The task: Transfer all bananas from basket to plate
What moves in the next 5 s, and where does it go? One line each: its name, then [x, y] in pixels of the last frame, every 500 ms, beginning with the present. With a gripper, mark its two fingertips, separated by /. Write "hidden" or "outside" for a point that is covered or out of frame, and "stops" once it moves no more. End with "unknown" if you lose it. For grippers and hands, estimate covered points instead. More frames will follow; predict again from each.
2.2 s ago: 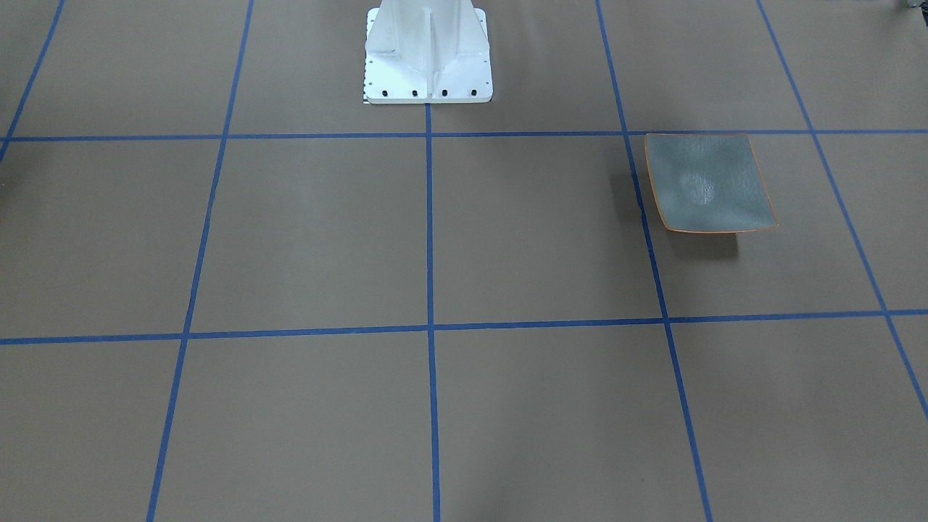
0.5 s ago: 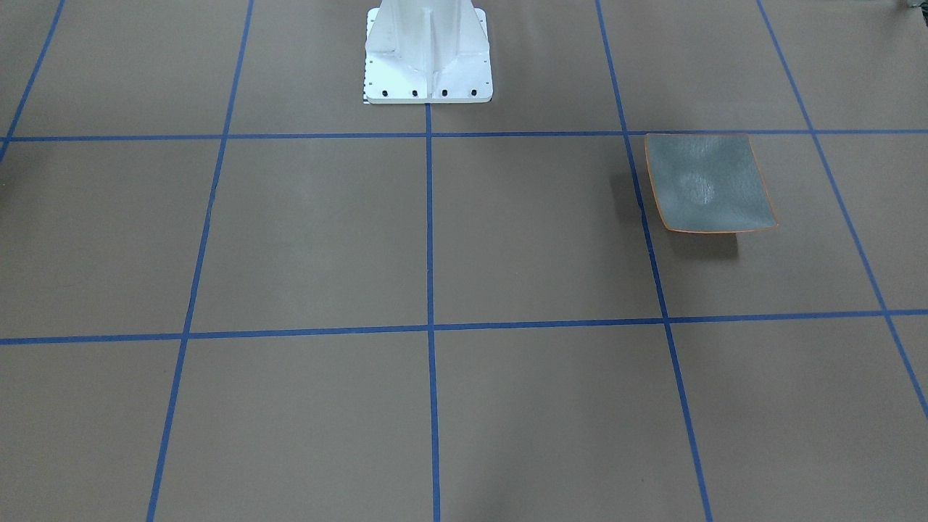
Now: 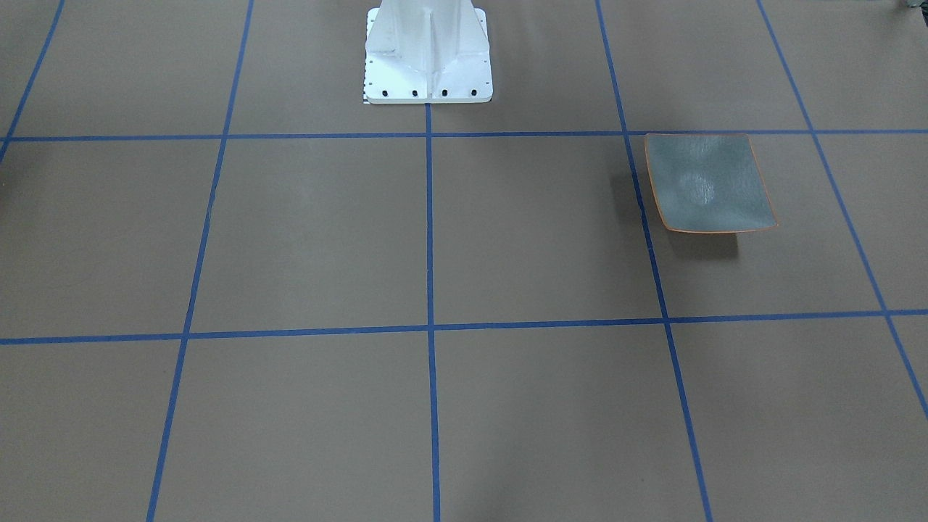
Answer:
robot's left gripper: outside outside outside outside outside outside outside outside outside outside/[911, 246] [809, 270]/[752, 256]
robot's right gripper: outside outside outside outside outside outside outside outside outside outside [56, 271]/[38, 274]

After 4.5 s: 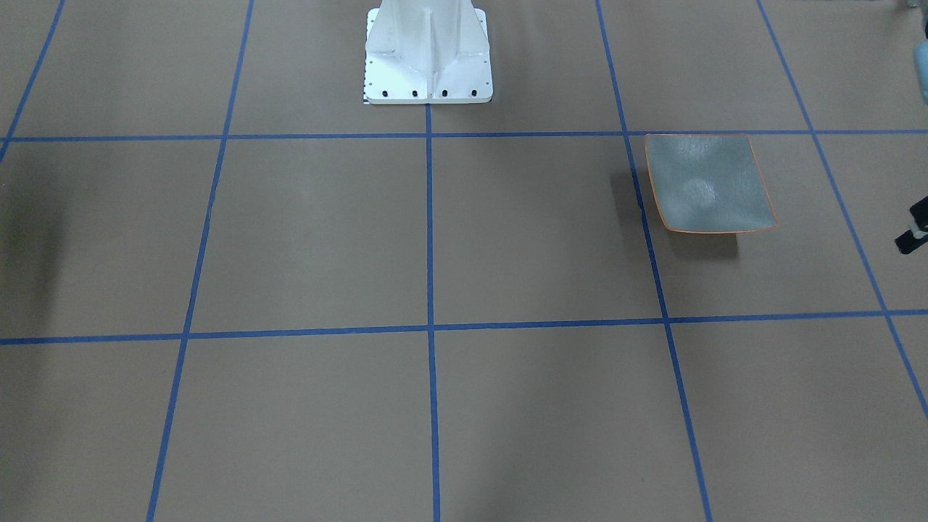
yellow banana: hidden hidden hidden [284, 216] [339, 194] [356, 184] [369, 176] [376, 170] stops
robot's left gripper: outside/[908, 246] [806, 270]/[749, 256] [701, 261]/[648, 242] [606, 235]/[554, 208] [516, 193]/[465, 161] [469, 161]/[420, 124] [446, 156]/[396, 121] [434, 159]/[383, 124] [424, 156]/[373, 121] [420, 153]/[369, 118] [415, 148]/[365, 113]
robot's right gripper: outside [60, 271]/[42, 273] [207, 246]/[187, 249] [295, 214]/[274, 219] [348, 195]/[327, 203] [368, 180]/[348, 189] [380, 171]/[360, 182] stops

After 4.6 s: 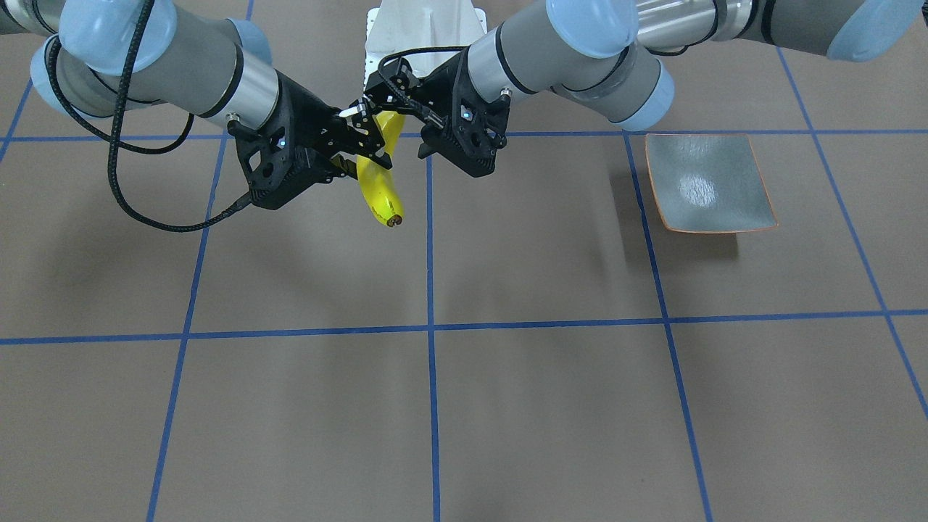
robot's left gripper: [418, 152]/[368, 116] [412, 147]/[364, 113] [406, 144]/[366, 116] [405, 144]/[366, 116] [405, 144]/[366, 116] [397, 140]/[367, 118] stops
robot's right gripper: [385, 165]/[366, 177] [384, 165]/[365, 178] [385, 162]/[366, 176] [387, 159]/[369, 174] [386, 160]/[368, 175] [385, 160]/[367, 175] [385, 158]/[367, 173] [386, 157]/[368, 172] [385, 157]/[368, 173] [385, 158]/[367, 173] [395, 141]/[350, 177]

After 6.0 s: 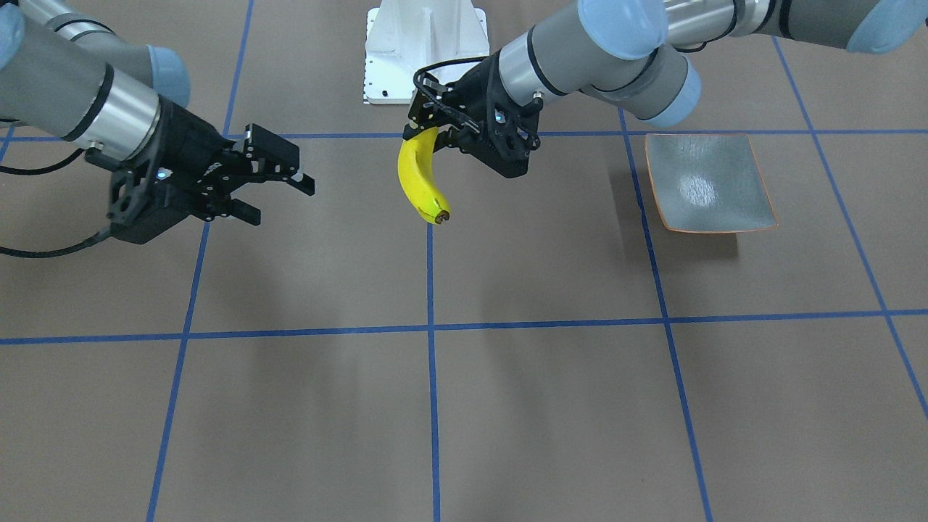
yellow banana: [419, 173] [534, 196] [649, 220] [708, 209] [720, 169] [717, 171] [713, 177] [710, 183] [706, 183] stops
robot's left gripper: [425, 147]/[405, 134] [525, 182]/[505, 174] [648, 200]/[630, 197] [691, 174]/[670, 173] [714, 142]/[692, 144] [710, 137]/[689, 140] [709, 146]/[689, 147] [715, 154]/[695, 155] [718, 155]/[694, 157] [731, 153]/[680, 157] [760, 180]/[703, 186]
robot's right gripper: [313, 190]/[263, 218] [208, 243]/[159, 257] [129, 301]/[79, 306] [119, 322]/[65, 324] [113, 326]/[58, 327] [83, 329]/[19, 334] [62, 326]/outside [61, 324]/outside [62, 324]/outside [60, 325]/outside [13, 328]/outside

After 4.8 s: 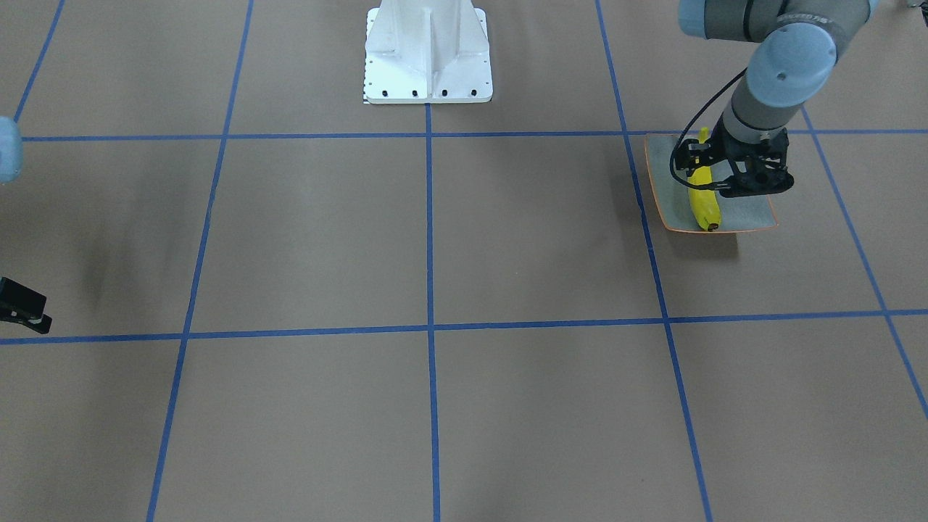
robot's left gripper: [744, 166]/[689, 171] [786, 199]/[724, 204] [791, 219]/[727, 223] [788, 221]/[724, 224] [782, 220]/[718, 222] [772, 220]/[709, 220] [764, 219]/[702, 218] [759, 222]/[697, 220] [752, 222]/[689, 220] stops
robot's right gripper: [43, 327]/outside outside outside outside outside outside outside outside outside stops

